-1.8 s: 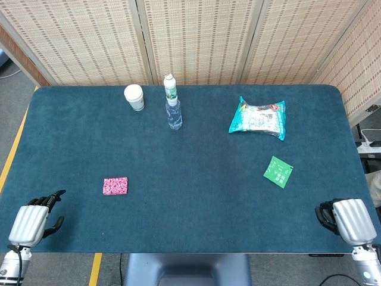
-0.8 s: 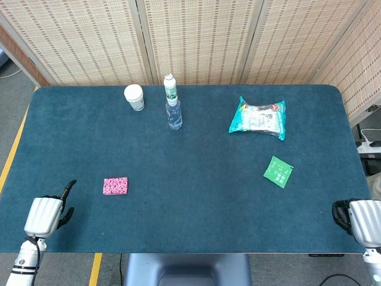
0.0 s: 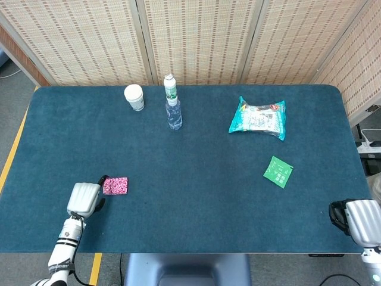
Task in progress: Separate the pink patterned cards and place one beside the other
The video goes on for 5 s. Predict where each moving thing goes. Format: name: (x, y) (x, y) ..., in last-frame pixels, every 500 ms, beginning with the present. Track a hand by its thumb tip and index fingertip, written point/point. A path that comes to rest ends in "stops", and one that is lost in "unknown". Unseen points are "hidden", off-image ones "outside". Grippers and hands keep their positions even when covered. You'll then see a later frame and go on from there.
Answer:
pink patterned cards: (115, 186) (115, 186) (115, 186) (115, 186) (116, 185) (116, 184) (117, 184) (117, 185) (115, 186) (98, 188) (80, 191)
left hand: (104, 200)/(107, 176) (114, 197)/(117, 175) (116, 197)/(117, 175) (120, 196)/(120, 178) (119, 195)/(119, 177) (118, 194)/(118, 176) (118, 195)/(118, 175) (118, 195)/(117, 175) (117, 196)/(116, 176) (99, 199)/(99, 178) (81, 201)/(80, 180)

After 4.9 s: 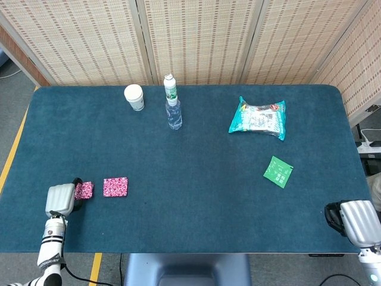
pink patterned cards: (115, 187) (115, 187) (115, 187) (115, 187) (115, 187) (115, 187) (115, 189) (114, 190) (111, 191) (91, 201) (78, 211)
left hand: (81, 201)/(81, 181) (82, 202)/(81, 177) (92, 201)/(92, 175) (113, 198)/(114, 175) (115, 198)/(117, 175) (116, 198)/(117, 177) (116, 199)/(117, 179) (115, 200)/(116, 180) (111, 201)/(114, 181) (93, 211)/(94, 190) (80, 222)/(81, 200)

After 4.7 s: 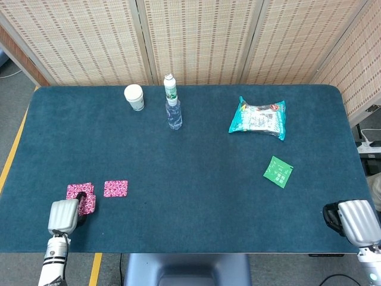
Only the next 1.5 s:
pink patterned cards: (82, 206) (75, 214) (80, 217) (79, 218)
left hand: (84, 216)/(85, 195) (78, 225)/(79, 204) (82, 227)/(84, 206) (91, 229)/(90, 200)

